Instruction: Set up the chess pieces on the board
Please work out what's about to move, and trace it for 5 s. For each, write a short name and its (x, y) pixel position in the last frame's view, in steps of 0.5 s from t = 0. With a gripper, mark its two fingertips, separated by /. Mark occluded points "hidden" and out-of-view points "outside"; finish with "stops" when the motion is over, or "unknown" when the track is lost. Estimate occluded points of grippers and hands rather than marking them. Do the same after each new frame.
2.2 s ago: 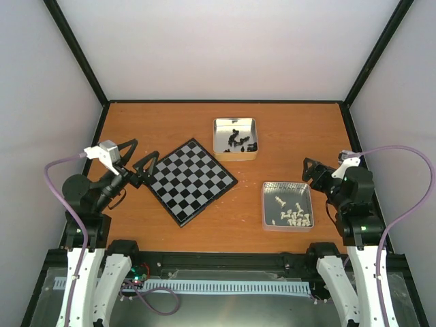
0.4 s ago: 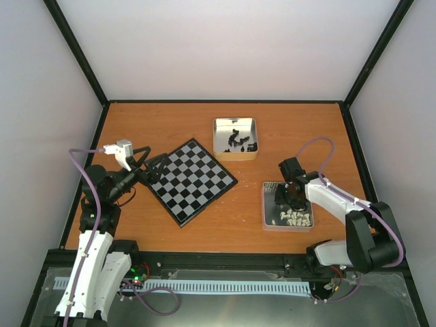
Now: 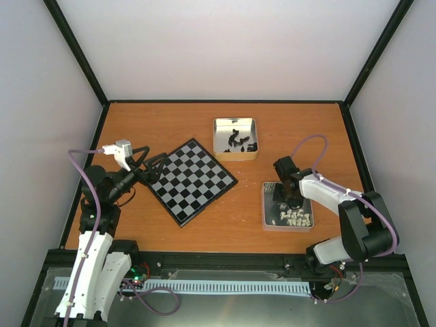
tall white chess piece: (283, 206) (279, 205) (243, 176) (215, 187) (198, 193) (196, 193) (195, 193) (217, 194) (257, 198) hidden hidden
left gripper: (149, 147)/(166, 155) (149, 147)/(167, 155) (179, 157)/(187, 160) (192, 167)/(195, 170) (195, 178)/(197, 180) (194, 184)/(195, 186) (193, 185)/(194, 187) (198, 173)/(200, 176) (206, 157)/(210, 162) (204, 163)/(208, 167) (199, 164)/(204, 168)
right gripper: (276, 201)/(285, 204) (274, 199)/(280, 200) (248, 181)/(247, 177) (215, 189)/(214, 185) (199, 195)/(197, 191) (195, 196)/(194, 191) (193, 196)/(192, 191) (214, 193)/(213, 181) (249, 191)/(246, 173) (247, 198)/(245, 180) (237, 189)/(237, 180)

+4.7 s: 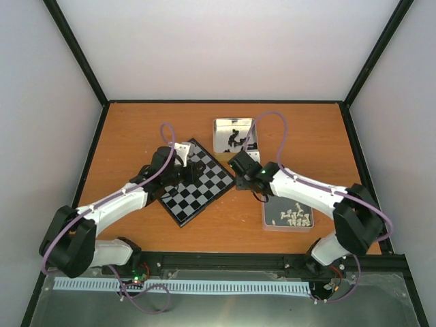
tall white chess piece: hidden hidden hidden hidden hidden (213, 177) (210, 182) (206, 186) (205, 185) (204, 184) hidden
left gripper: (201, 163)/(205, 167) (198, 165)/(203, 169) (196, 165)/(201, 170) (196, 165)/(201, 170) (194, 163)/(198, 168) (203, 165)/(205, 168) (205, 171)/(206, 174) (205, 177)/(207, 180) (203, 177)/(204, 180) (202, 178)/(203, 181) (206, 186)/(207, 191)
right gripper: (238, 189)/(236, 178) (237, 190)/(238, 181) (237, 191)/(240, 184) (238, 190)/(240, 187) (238, 185)/(239, 179) (215, 183)/(214, 179) (210, 187)/(209, 184) (207, 191)/(207, 187) (208, 188)/(211, 181) (232, 188)/(228, 176) (252, 191)/(248, 174)

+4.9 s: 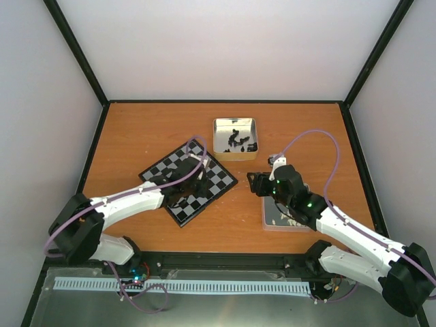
left gripper: (206, 185)/(206, 191) (209, 188)/(208, 194) (209, 190)/(207, 196) (213, 182)/(210, 195) (208, 171)/(204, 187) (203, 162)/(199, 180) (190, 153)/(190, 172) (183, 153)/(180, 177) stops
right gripper: (252, 191)/(247, 174) (255, 191)/(252, 174) (255, 191)/(253, 173) (262, 186)/(262, 168) (269, 188)/(272, 170) (275, 189)/(280, 172) (276, 190)/(282, 176) (279, 191)/(286, 184) (281, 200)/(288, 200) (281, 205)/(289, 210) (281, 206)/(287, 210)

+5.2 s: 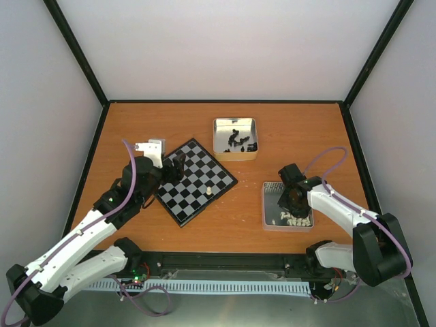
white chess pawn: (288, 213) hidden hidden hidden hidden hidden (221, 174) stops
left gripper: (185, 155)/(181, 178) (181, 151)/(179, 177) (174, 155)/(172, 180) (170, 156)/(169, 181) (170, 156)/(169, 181) (170, 156)/(169, 181) (170, 156)/(169, 181) (171, 157)/(170, 182) (172, 157)/(172, 183) stops
right gripper: (281, 206)/(286, 210) (275, 191)/(279, 193) (241, 172)/(244, 174) (214, 167)/(218, 169) (215, 171)/(219, 173) (216, 172)/(221, 173) (221, 171)/(230, 174) (268, 188)/(276, 191) (280, 203)/(290, 208) (284, 205)/(295, 210) (290, 207)/(299, 210)

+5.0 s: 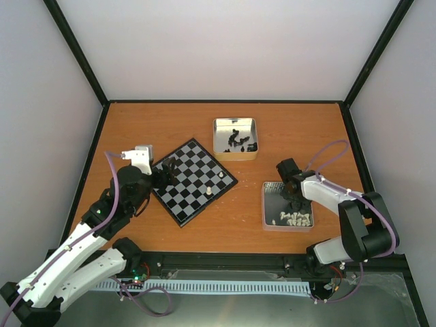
left gripper: (174, 158)/(175, 183) (174, 158)/(175, 183) (181, 161)/(180, 185) (191, 167)/(187, 190) (167, 159)/(167, 182) stops
right gripper: (290, 207)/(300, 210) (294, 210)/(300, 211) (276, 202)/(278, 202) (244, 187)/(243, 184) (205, 196)/(204, 193) (198, 200)/(197, 197) (198, 201)/(196, 198) (200, 203)/(197, 200) (206, 202)/(199, 195) stops

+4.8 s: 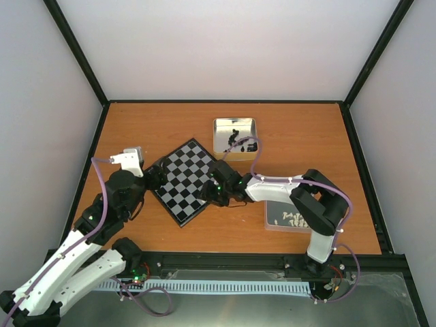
small white chess piece: (285, 215) (285, 215) (285, 215) (285, 215) (284, 216) (283, 216) hidden (237, 183) (215, 178) hidden hidden
left gripper: (166, 158)/(166, 182) (166, 158)/(166, 182) (167, 159)/(167, 182) (175, 159)/(174, 182) (179, 158)/(177, 182) (180, 157)/(178, 182) (195, 164)/(188, 186) (202, 172)/(210, 181) (207, 176)/(213, 182) (211, 177)/(215, 182) (214, 177)/(218, 181)
right gripper: (202, 201)/(198, 197) (203, 201)/(196, 196) (250, 200)/(245, 195) (281, 209)/(275, 204) (286, 215)/(278, 210) (282, 216)/(275, 210) (276, 202)/(272, 199) (242, 184)/(241, 181) (217, 177)/(215, 174) (211, 176)/(210, 173) (209, 176)/(208, 172)

